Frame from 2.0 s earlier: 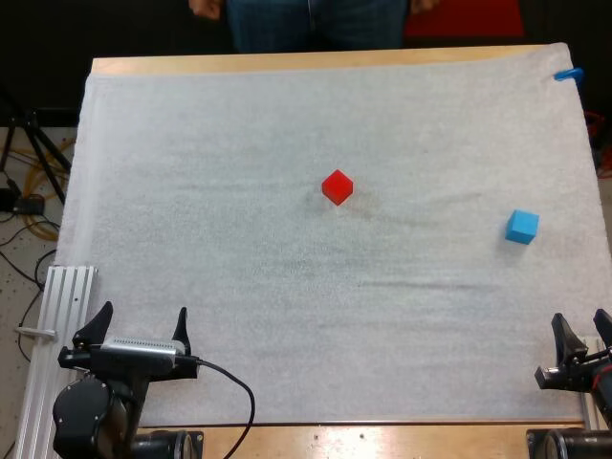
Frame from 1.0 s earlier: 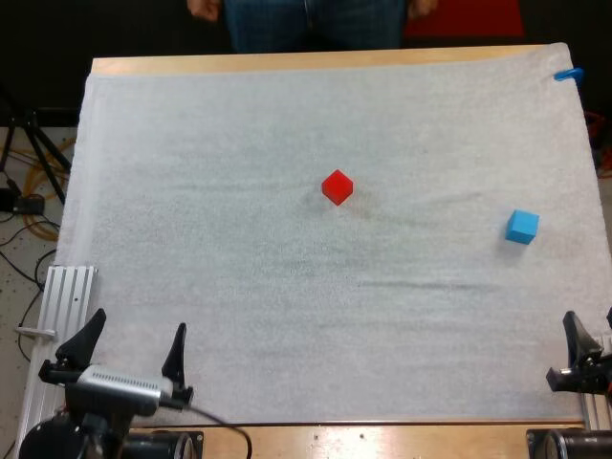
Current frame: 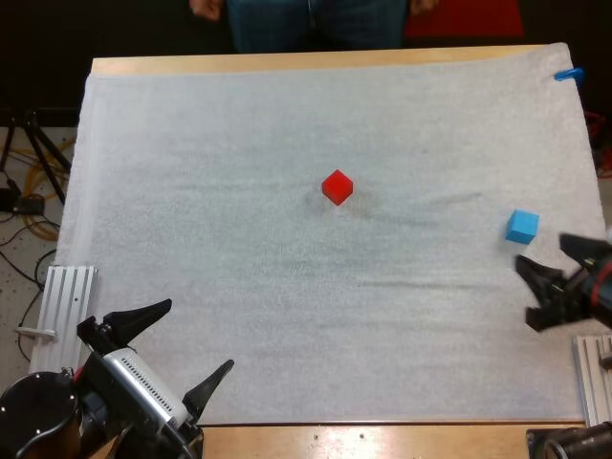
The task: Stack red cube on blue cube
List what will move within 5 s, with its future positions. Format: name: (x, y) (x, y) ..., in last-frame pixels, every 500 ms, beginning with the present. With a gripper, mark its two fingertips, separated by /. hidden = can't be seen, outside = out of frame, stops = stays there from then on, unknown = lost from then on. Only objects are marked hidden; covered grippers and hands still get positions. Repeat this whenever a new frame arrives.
red cube: (338, 187) (338, 187) (338, 187) (338, 187) (338, 187) hidden (357, 165) (433, 165) (512, 189) (531, 210) (527, 216)
robot's right gripper: (548, 265)/(536, 230) (449, 185)/(416, 145) (390, 158)/(354, 123) (366, 184)/(331, 155) (352, 193)/(319, 166) (345, 191)/(327, 176) (362, 162)/(344, 143) (450, 173)/(435, 151) (531, 211)/(522, 186) (537, 224)/(530, 199) (537, 226)/(532, 201)

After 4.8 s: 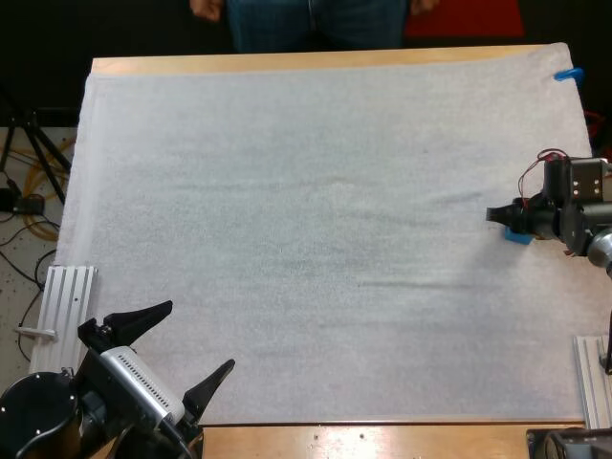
robot's left gripper: (196, 361)/(192, 312) (196, 361)/(192, 312) (196, 361)/(192, 312) (198, 363)/(194, 314) (200, 328)/(197, 277) (178, 265)/(169, 211) (142, 262)/(118, 211) (134, 336)/(107, 300) (150, 392)/(128, 355) (149, 373)/(127, 337) (172, 345)/(156, 305)
robot's right gripper: (533, 226)/(527, 201) (533, 226)/(531, 200) (536, 230)/(533, 195) (564, 231)/(563, 192) (569, 215)/(567, 176) outside outside outside (608, 357)/outside (598, 332)/(602, 308) (580, 332)/(582, 306)

